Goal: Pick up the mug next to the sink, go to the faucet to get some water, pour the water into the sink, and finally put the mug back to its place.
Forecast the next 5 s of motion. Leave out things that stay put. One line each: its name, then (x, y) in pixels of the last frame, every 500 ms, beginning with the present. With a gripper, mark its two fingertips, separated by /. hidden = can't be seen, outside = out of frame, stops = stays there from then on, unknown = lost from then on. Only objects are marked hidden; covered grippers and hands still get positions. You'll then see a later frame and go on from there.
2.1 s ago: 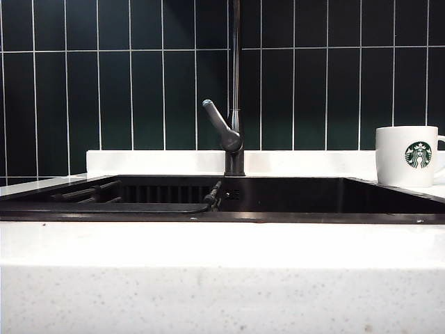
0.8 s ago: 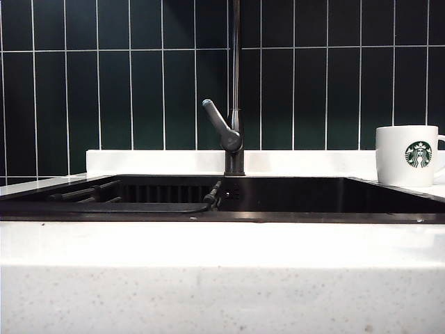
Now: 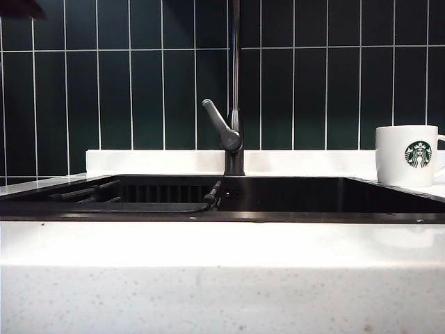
robot's left gripper: (38, 11)/(39, 11) (65, 57)/(70, 56) (84, 83)/(93, 81) (111, 85)/(119, 82) (131, 105)/(138, 102) (131, 105)/(139, 101) (138, 109)/(145, 106) (141, 110)/(148, 106) (141, 112)/(148, 108) (142, 115)/(149, 111) (143, 118)/(150, 114)
robot's right gripper: outside outside outside outside outside outside (438, 145)/outside (433, 151)/outside (436, 151)/outside (438, 149)/(444, 149) (434, 147)/(443, 147)

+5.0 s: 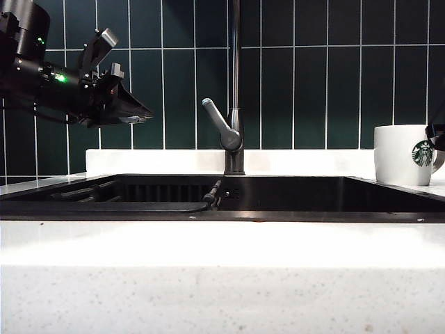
white Starbucks mug: (407, 155) (402, 134) (397, 109) (359, 77) (290, 50) (257, 41) (246, 38) (240, 36) (236, 35) (237, 40) (238, 47)
robot's left gripper: (143, 118)/(150, 114) (144, 117)/(151, 113) (147, 116)/(153, 111) (156, 86)/(162, 81) (166, 100)/(171, 95) (194, 104)/(199, 99) (200, 107)/(208, 103) (207, 104)/(212, 98) (211, 101)/(215, 94) (207, 113)/(213, 109) (206, 114)/(212, 110)
robot's right gripper: (433, 147)/(443, 147) (435, 152)/(438, 152) (436, 134)/(437, 134) (388, 76)/(389, 76) (307, 56)/(308, 56) (286, 67)/(287, 67) (277, 52)/(278, 53) (264, 58)/(265, 58) (264, 50)/(265, 51) (265, 53)/(266, 53) (267, 57)/(268, 58)

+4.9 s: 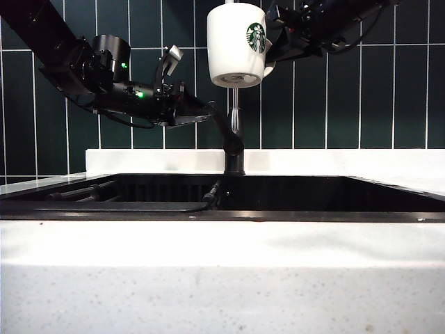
white Starbucks mug: (238, 45) (238, 53) (256, 77) (286, 107) (307, 120) (314, 121) (320, 109) (316, 99) (311, 98) (331, 93) (393, 92)
robot's left gripper: (206, 115)/(212, 110) (203, 112)/(211, 108) (195, 96)/(204, 91) (167, 93)/(176, 88) (170, 36)/(171, 36) (160, 7)/(161, 6) (144, 7)/(144, 7) (124, 38)/(124, 37) (128, 28)/(129, 27) (105, 34)/(106, 33) (63, 40)/(64, 40)
robot's right gripper: (267, 57)/(268, 57) (267, 62)/(268, 62) (281, 68)/(282, 68) (304, 81)/(305, 81) (311, 89)/(311, 88) (311, 86)/(310, 85) (310, 80)/(309, 78) (307, 63)/(307, 61) (293, 62)/(293, 60) (349, 62)/(350, 61) (428, 84)/(429, 84)

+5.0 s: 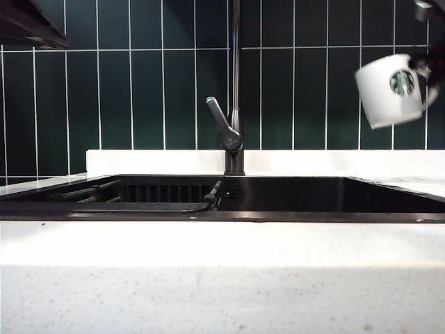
white Starbucks mug: (392, 91) (406, 121) (413, 134) (413, 146) (415, 152) (416, 157) stops
robot's left gripper: (64, 40)/(65, 40) (47, 14)/(48, 13) (46, 16)/(47, 16) (46, 18)/(47, 17) (45, 24)/(46, 23) (45, 25)/(45, 25) (31, 20)/(32, 19) outside outside outside outside
robot's right gripper: (426, 82)/(428, 82) outside outside outside outside outside outside outside outside outside outside

